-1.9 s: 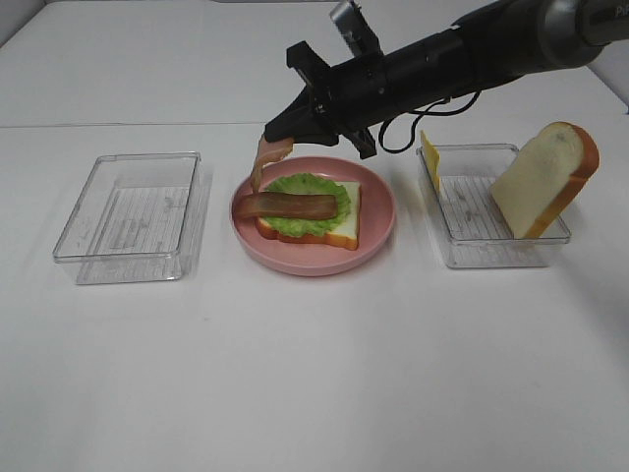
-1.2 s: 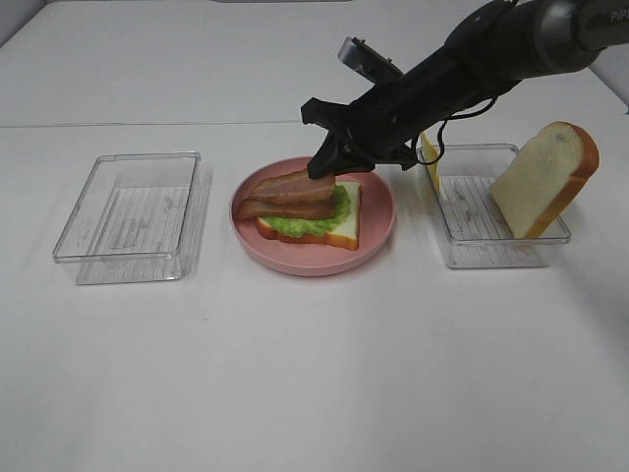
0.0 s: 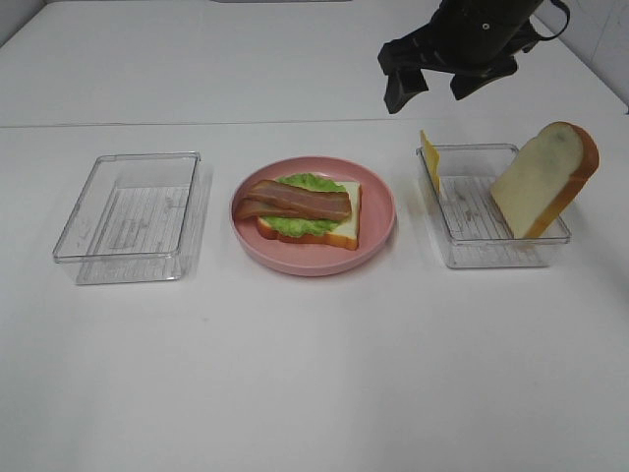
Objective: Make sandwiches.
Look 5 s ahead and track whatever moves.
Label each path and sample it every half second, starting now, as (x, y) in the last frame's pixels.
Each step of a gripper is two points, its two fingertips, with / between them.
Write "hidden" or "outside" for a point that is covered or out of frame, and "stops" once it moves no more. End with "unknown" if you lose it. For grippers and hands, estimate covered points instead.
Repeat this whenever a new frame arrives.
yellow cheese slice: (430, 163) (430, 163) (430, 163) (430, 163) (430, 163) (431, 163) (435, 165) (430, 142) (393, 91) (299, 129) (288, 169)
black robot gripper: (391, 111)/(457, 97) (404, 146)/(467, 128) (411, 160)/(471, 150) (416, 159)/(459, 152) (419, 159)/(457, 153) (418, 170)/(454, 164) (431, 173)/(437, 169) (429, 143)/(435, 138) (394, 92)/(398, 86) (300, 128)/(305, 122) (289, 167)/(295, 162)

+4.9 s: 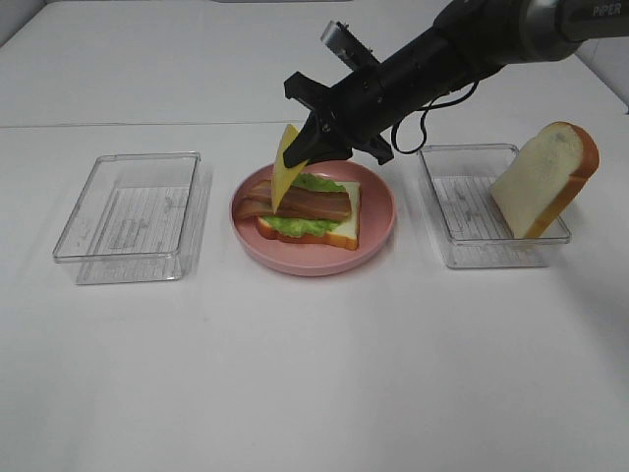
yellow cheese slice: (287, 167) (292, 180) (303, 191) (313, 202) stops
white bread slice: (544, 180) (544, 180) (544, 180) (544, 180) (544, 180) (544, 180) (544, 180) (543, 180) (517, 168) (423, 123) (334, 95)
black robot gripper: (287, 165)/(293, 160) (301, 180)/(306, 175) (303, 173)/(336, 175) (312, 162)/(373, 169) (417, 106)/(488, 100) (535, 102)/(614, 106) (531, 126)/(601, 142) (539, 149)/(586, 152) (523, 154)/(552, 147) (433, 109)/(462, 108) (347, 80)/(375, 85)

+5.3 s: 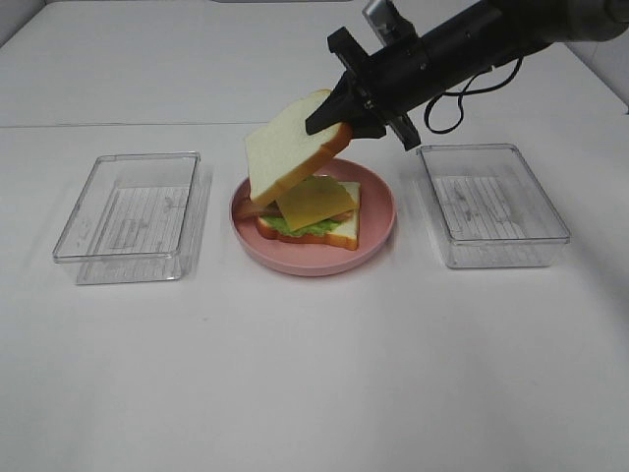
white bread slice: (296, 147) (296, 166) (300, 176) (306, 183) (310, 188) stops
black robot gripper: (308, 132)/(334, 136) (307, 152)/(333, 156) (329, 154)/(368, 161) (356, 151)/(412, 161) (372, 149)/(438, 161) outside outside outside outside outside outside

